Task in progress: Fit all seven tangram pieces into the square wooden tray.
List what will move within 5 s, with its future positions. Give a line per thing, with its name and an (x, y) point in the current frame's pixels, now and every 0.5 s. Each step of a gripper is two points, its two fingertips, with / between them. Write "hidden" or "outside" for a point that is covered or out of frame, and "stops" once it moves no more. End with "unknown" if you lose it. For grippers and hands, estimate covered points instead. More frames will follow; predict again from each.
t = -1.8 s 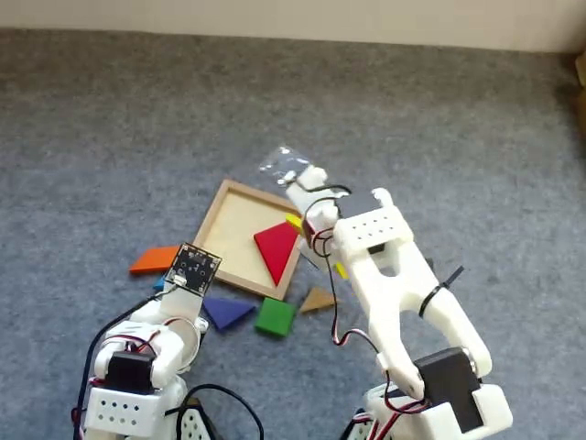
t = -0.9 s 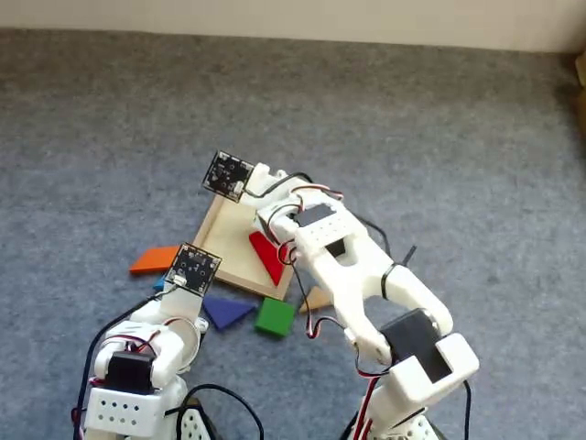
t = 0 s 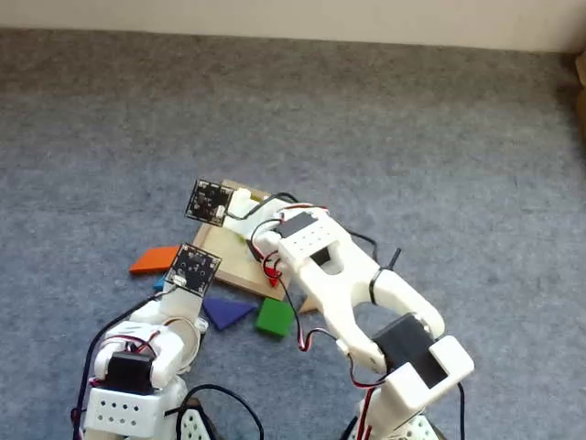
right gripper: (255, 235)/(264, 211) (250, 231)/(263, 210) (256, 232)/(272, 211) (268, 235)/(284, 212) (281, 238)/(298, 218) (293, 243)/(315, 229) (300, 250)/(325, 244) (298, 265)/(325, 269) (295, 280)/(321, 288) (299, 285)/(322, 293) (302, 290)/(323, 298)

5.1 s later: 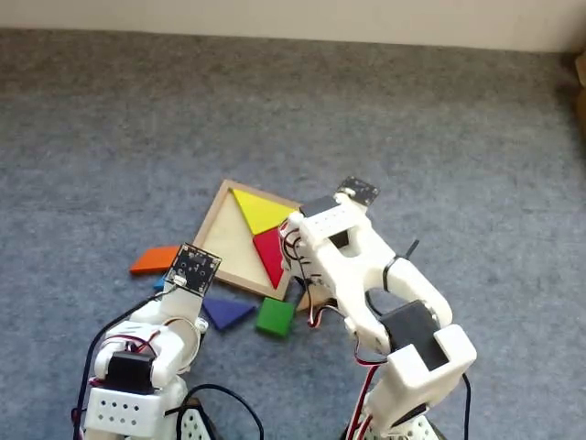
small tan triangle: (314, 298) (306, 268) (290, 261) (271, 261) (253, 260) (248, 259) (244, 259) (244, 260) (246, 261) (251, 267) (256, 272)
right gripper: (303, 291)/(323, 299) (297, 258)/(316, 267) (283, 252)/(302, 260) (267, 252)/(286, 259) (250, 252)/(271, 259) (258, 243)/(277, 248) (252, 258)/(268, 262) (253, 257)/(267, 260) (253, 254)/(266, 255) (255, 261)/(268, 262) (257, 269)/(269, 270)

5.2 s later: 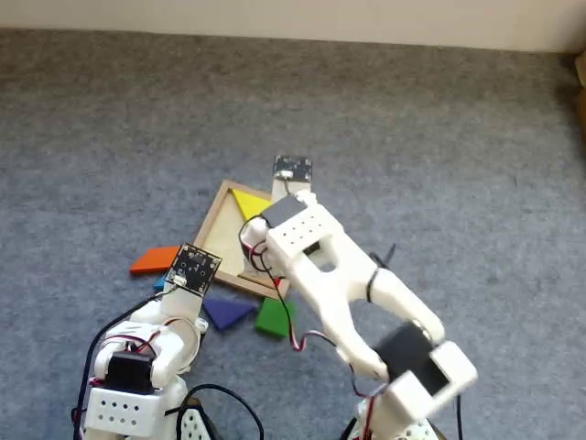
green square: (276, 317) (276, 317) (276, 317) hidden (285, 329) hidden hidden (244, 251) (242, 252) (239, 253) (235, 254)
left gripper: (184, 307)/(178, 305) (184, 307)/(178, 305) (184, 307)/(178, 305) (184, 307)/(178, 305) (184, 307)/(178, 305) (184, 307)/(178, 305) (184, 307)/(178, 305) (184, 307)/(178, 305) (177, 306)/(171, 304) (168, 304)/(162, 302) (159, 302)/(153, 301)
right gripper: (257, 272)/(270, 273) (257, 289)/(277, 289) (256, 303)/(285, 304) (256, 310)/(293, 310) (263, 320)/(299, 320) (266, 304)/(301, 302) (250, 272)/(285, 266) (233, 259)/(265, 248) (228, 258)/(260, 246) (226, 259)/(258, 246) (223, 259)/(255, 246)

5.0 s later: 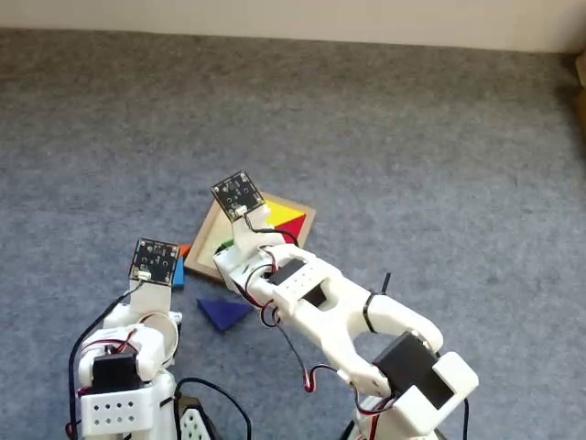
large yellow triangle: (264, 212) (272, 211) (280, 211) stops
green square: (235, 254) (243, 253) (251, 251) stops
square wooden tray: (253, 238) (259, 238) (266, 237) stops
large red triangle: (278, 247) hidden hidden hidden hidden (293, 246) stops
left gripper: (159, 302)/(153, 301) (159, 302)/(153, 301) (159, 302)/(153, 301) (159, 302)/(153, 301) (159, 302)/(153, 301) (159, 302)/(153, 301) (159, 302)/(153, 301) (155, 298)/(149, 297) (150, 287)/(143, 286) (154, 280)/(146, 277) (171, 282)/(157, 276)
right gripper: (223, 259)/(255, 246) (242, 259)/(254, 239) (260, 259)/(253, 232) (311, 271)/(288, 244) (369, 285)/(332, 261) (405, 298)/(360, 279) (405, 308)/(363, 299) (406, 314)/(364, 311) stops

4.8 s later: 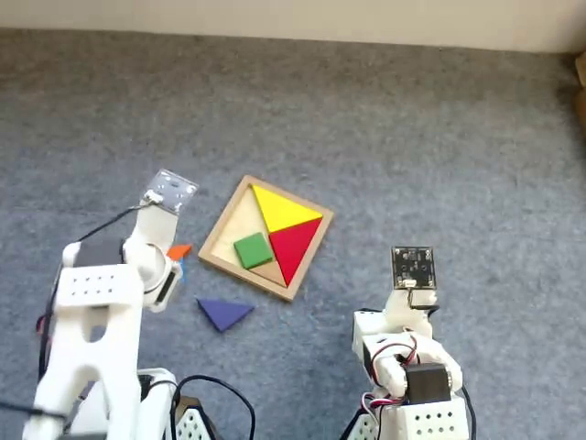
small blue triangle: (173, 277) hidden hidden (173, 277) (174, 278) hidden hidden hidden hidden hidden (247, 223)
left gripper: (165, 278)/(155, 274) (179, 290)/(159, 280) (181, 277)/(156, 265) (184, 284)/(159, 270) (185, 287)/(165, 274) (195, 274)/(178, 263) (216, 251)/(198, 242) (242, 238)/(225, 228) (256, 229)/(238, 220) (264, 233)/(237, 219) (201, 230)/(177, 221)

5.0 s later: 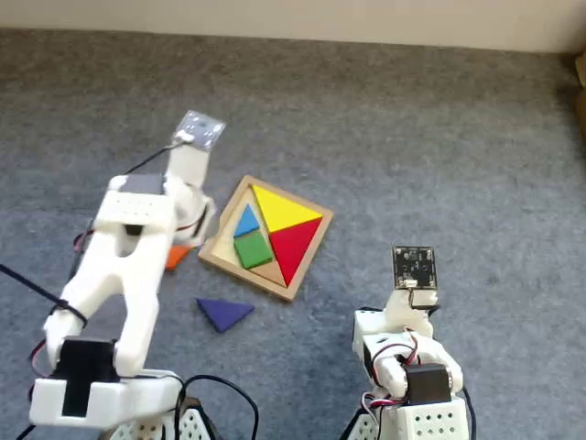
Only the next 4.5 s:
small blue triangle: (247, 223) (247, 223) (247, 223) (247, 223) (247, 223) (247, 223) (247, 223) (257, 226) (259, 226) (262, 228)
orange parallelogram: (160, 258) (160, 258) (160, 258) (159, 249) (154, 234) hidden hidden (238, 219) stops
left gripper: (201, 230)/(177, 221) (166, 254)/(147, 235) (165, 268)/(146, 241) (167, 276)/(149, 238) (159, 250)/(145, 225) (203, 232)/(186, 215) (232, 230)/(213, 216) (248, 228)/(229, 214) (252, 227)/(231, 213) (254, 225)/(233, 212)

